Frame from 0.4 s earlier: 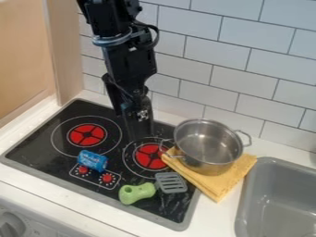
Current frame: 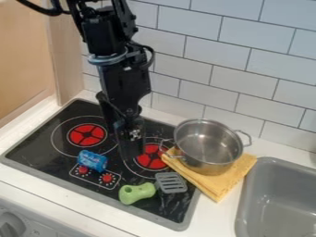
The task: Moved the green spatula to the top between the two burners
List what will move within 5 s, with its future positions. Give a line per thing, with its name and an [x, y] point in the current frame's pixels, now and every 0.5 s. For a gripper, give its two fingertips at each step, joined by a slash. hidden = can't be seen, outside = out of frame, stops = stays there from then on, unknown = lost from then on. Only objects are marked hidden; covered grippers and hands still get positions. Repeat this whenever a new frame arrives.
green-handled spatula: [153, 188] [153, 188] [153, 188] [153, 189] [153, 190] [153, 188] [146, 162] [135, 122] [133, 107] [138, 114] [142, 121]
black robot gripper: [131, 159]/[113, 133] [136, 179]/[120, 151] [141, 198]/[127, 169] [143, 207]/[132, 180] [144, 208]/[136, 186] [144, 206]/[138, 188] [135, 178]/[130, 163] [122, 136]/[118, 123] [122, 121]/[119, 110] [127, 126]/[125, 115] [133, 131]/[131, 120]

